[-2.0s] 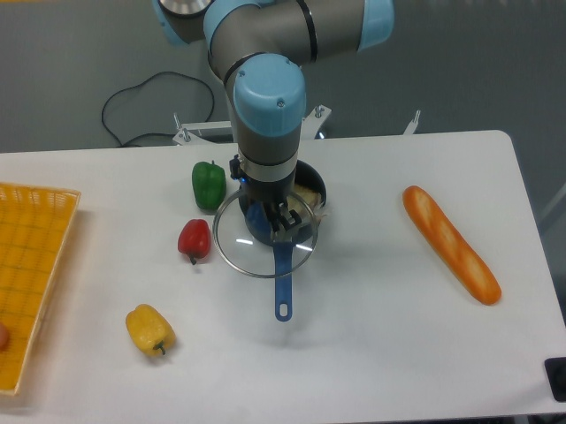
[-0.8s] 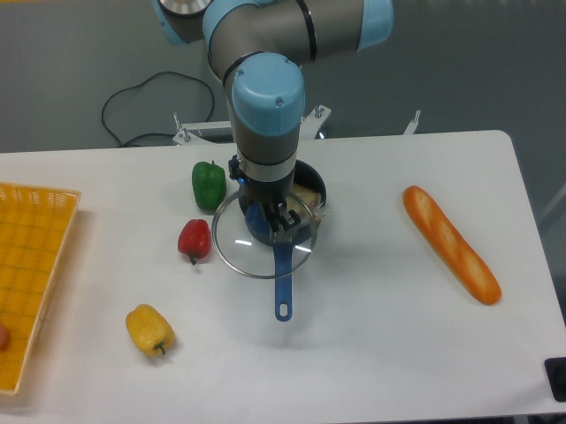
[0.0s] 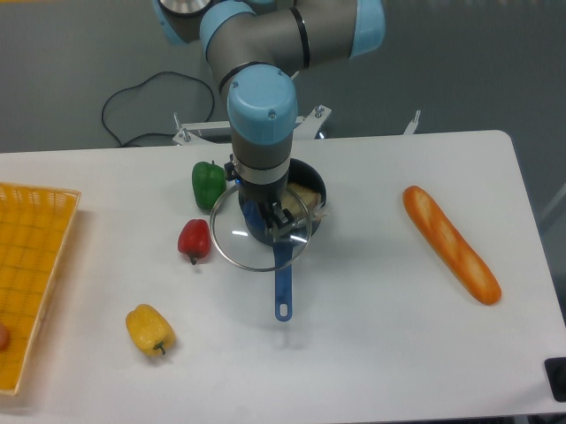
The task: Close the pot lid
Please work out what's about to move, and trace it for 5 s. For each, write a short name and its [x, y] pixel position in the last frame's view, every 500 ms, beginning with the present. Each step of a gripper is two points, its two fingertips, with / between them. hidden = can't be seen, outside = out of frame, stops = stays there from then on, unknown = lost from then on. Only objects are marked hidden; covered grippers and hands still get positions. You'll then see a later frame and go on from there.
glass lid with blue knob: [260, 226] [257, 218] [261, 208] [275, 202] [288, 195] [294, 191] [293, 189] [294, 190] [295, 189] [285, 187] [281, 187]
gripper: [267, 224]/[255, 207] [261, 217]/[250, 200] [265, 208]/[256, 191] [275, 198]/[267, 180] [293, 191]/[283, 176] [295, 186]/[285, 172] [293, 184]/[284, 170] [295, 189]/[286, 176] [296, 188]/[286, 174] [283, 186]/[274, 172] [280, 187]/[271, 173]

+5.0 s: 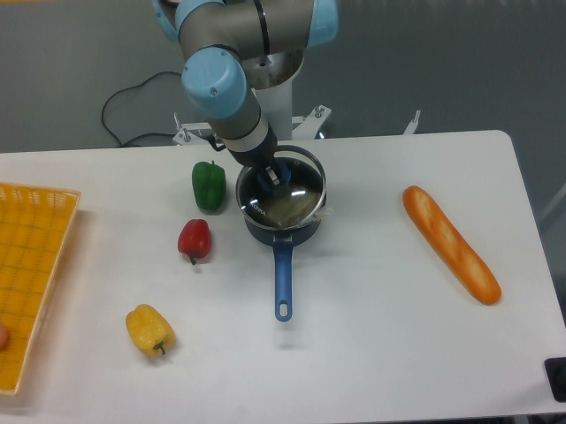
glass lid with blue knob: [281, 187] [287, 187] [288, 188] [293, 189] [290, 192] [287, 193] [285, 193] [282, 193] [279, 193] [277, 195] [276, 198]
dark saucepan with blue handle: [282, 214] [282, 214] [282, 214] [282, 214] [282, 214] [277, 216] [276, 217] [274, 218] stops
plastic-wrapped bread slice: [290, 203] [290, 203] [290, 203] [290, 203] [290, 203] [286, 206] [284, 206] [282, 206] [280, 206] stops
gripper: [280, 187]/[271, 173] [287, 186]/[278, 172] [288, 188]/[279, 174] [292, 189]/[283, 175] [289, 193]/[280, 179] [288, 194]/[279, 180] [284, 194]/[275, 180] [282, 194]/[273, 178] [277, 196]/[268, 178] [276, 202]/[263, 178] [276, 208]/[259, 175]

